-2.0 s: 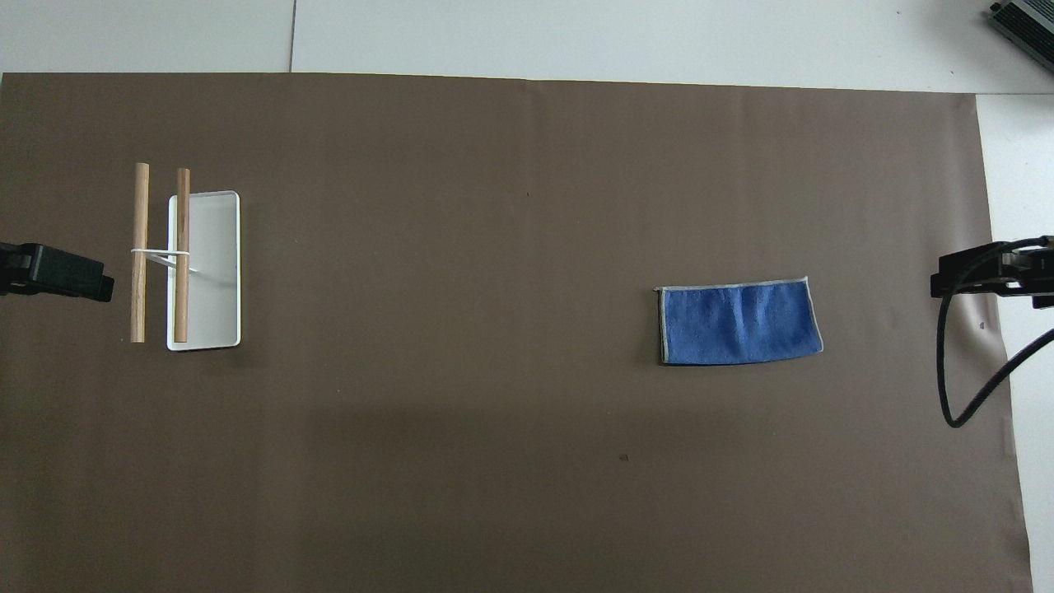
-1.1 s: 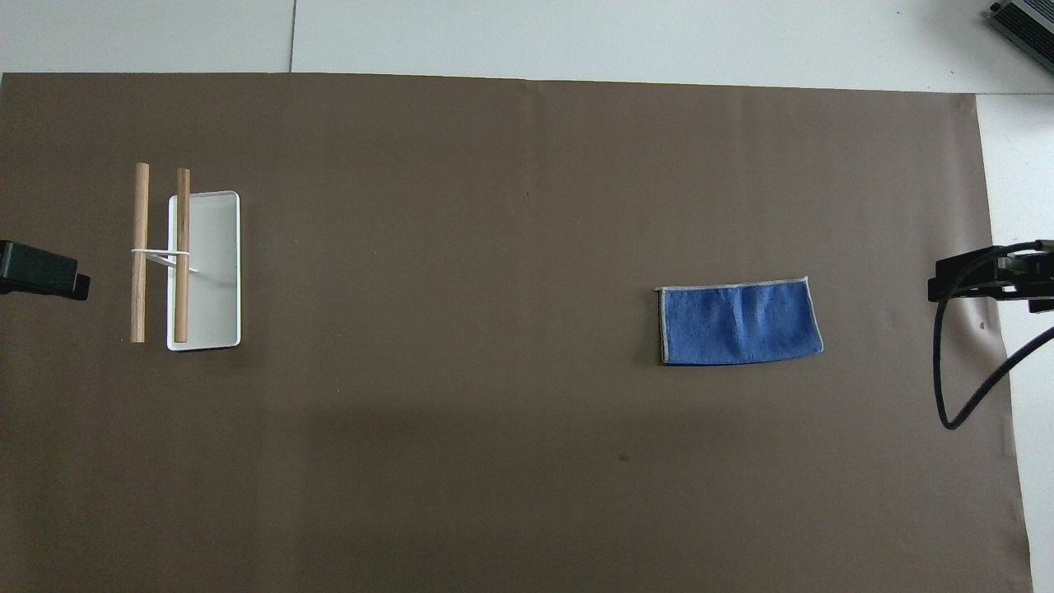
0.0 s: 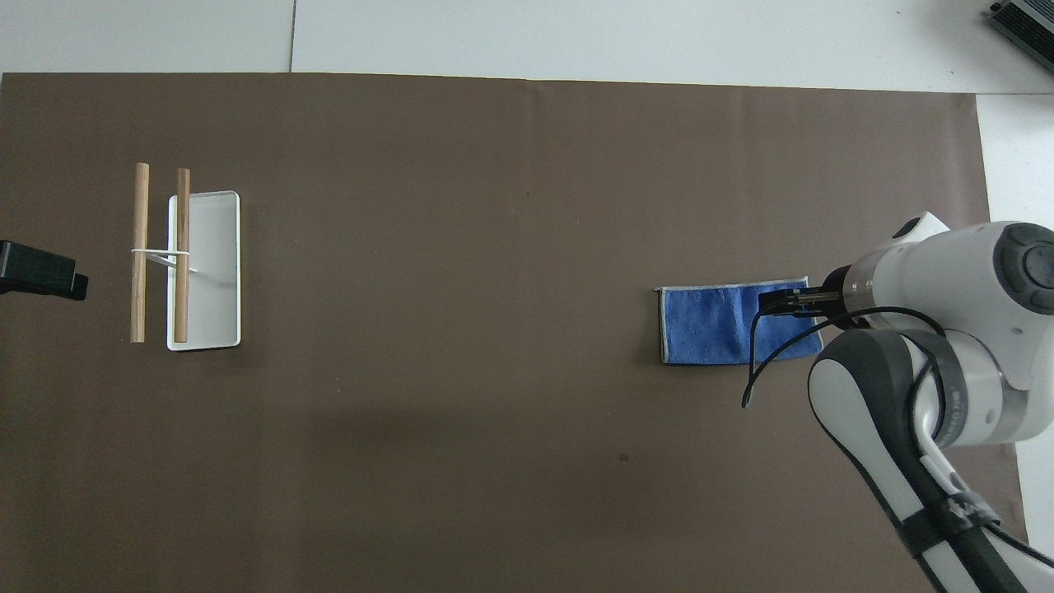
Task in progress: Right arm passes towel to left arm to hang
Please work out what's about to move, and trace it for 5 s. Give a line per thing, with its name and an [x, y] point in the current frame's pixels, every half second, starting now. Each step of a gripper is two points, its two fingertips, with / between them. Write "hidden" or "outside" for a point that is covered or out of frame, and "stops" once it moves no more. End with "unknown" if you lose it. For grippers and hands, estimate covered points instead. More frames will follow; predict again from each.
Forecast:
blue towel: [739, 323] [739, 323] [739, 323] [738, 323] [724, 314] [689, 287] [624, 252] [544, 226] [492, 217] [475, 219] [464, 224]
robot's left gripper: [61, 286]/outside [61, 287]/outside [61, 287]/outside [61, 287]/outside [61, 287]/outside [61, 287]/outside [61, 287]/outside [77, 282]/outside [239, 241]/[163, 282] [344, 242]/[295, 313] [374, 229]/[348, 312]
robot's right gripper: [825, 306]/[762, 306] [784, 312]/[729, 315] [772, 316]/[718, 318] [758, 314]/[716, 316] [730, 309]/[726, 310] [701, 275]/[697, 275] [652, 240]/[649, 238] [581, 209]/[579, 206] [505, 202]/[504, 198] [505, 201]/[504, 197] [487, 207]/[487, 204]

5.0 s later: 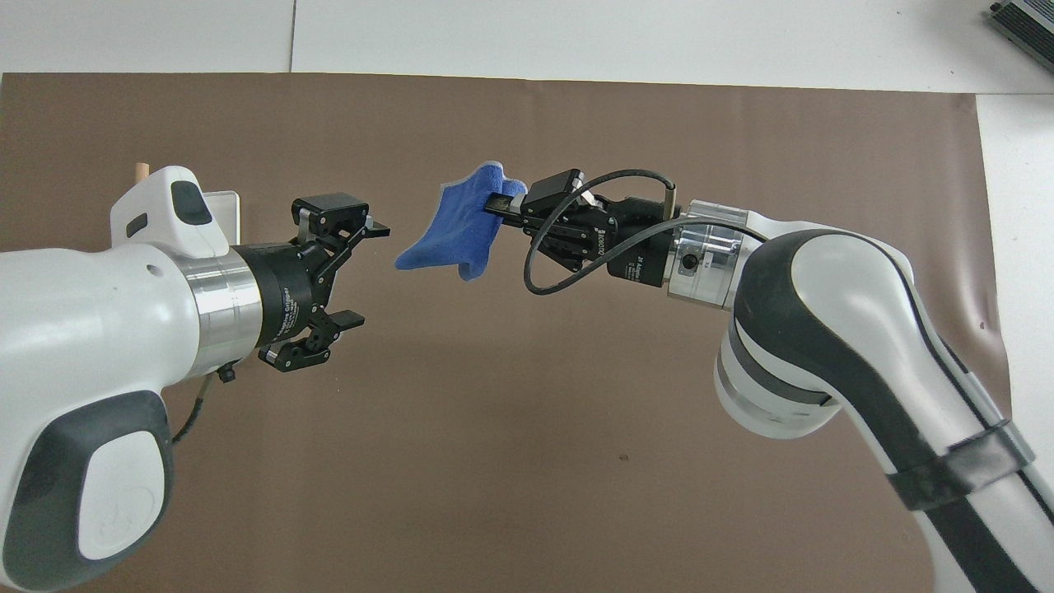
blue towel: [463, 224] [463, 224] [463, 222] [473, 219] [412, 230] [313, 208] [199, 196] [156, 214] [153, 223] [159, 226] [176, 224]
robot's left gripper: [374, 227]/[351, 311] [410, 219]/[409, 305] [423, 214]/[430, 253] [421, 225]/[422, 227] [379, 197]/[380, 199] [255, 152]/[256, 154] [129, 152]/[130, 154] [56, 200]/[57, 201] [38, 225]/[48, 234] outside/[45, 252] [39, 195]/[80, 266]
robot's right gripper: [487, 207]/[487, 203] [488, 206]/[487, 203] [486, 205]/[485, 202] [493, 201]/[491, 197] [553, 211]/[527, 185] [702, 195]/[645, 184] [796, 224]/[723, 218] [966, 252]/[879, 237] outside/[985, 274] outside/[969, 278] [1050, 293]/[954, 283]

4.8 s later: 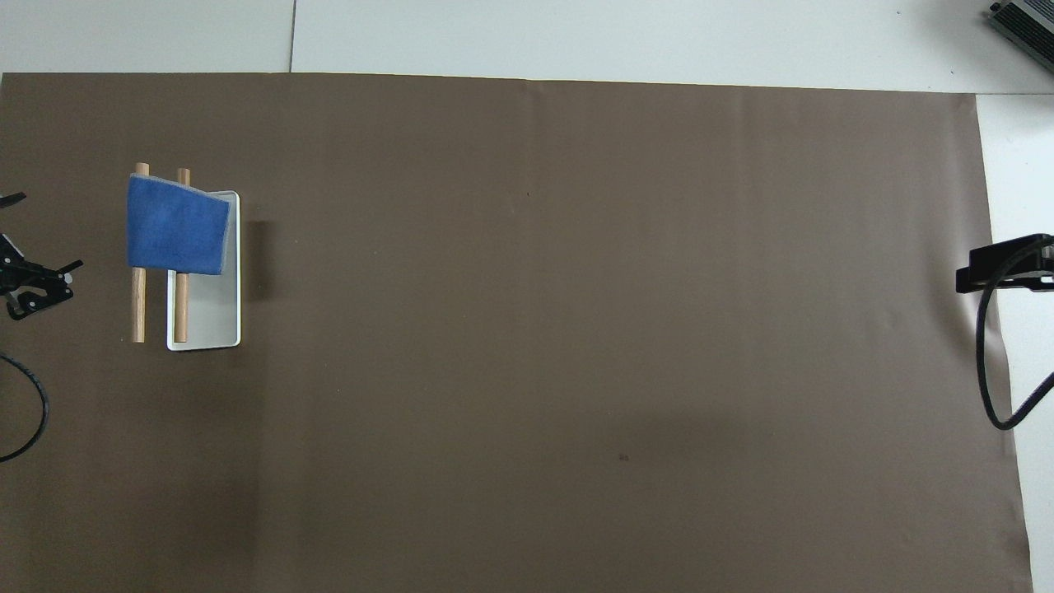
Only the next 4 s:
robot's left gripper: [2, 195]/[57, 259] [164, 205]/[169, 279] [265, 212]/[223, 269] [226, 188]/[144, 207] [161, 222]/[60, 207] [152, 281]/[53, 259] [121, 281]/[23, 266] stops
robot's right gripper: outside/[965, 282] [1043, 292]/[946, 284] [1045, 292]/[947, 284] outside/[966, 286] outside/[960, 294] outside/[961, 297] outside/[963, 286] [1051, 305]/[954, 300] [1050, 310]/[954, 305]

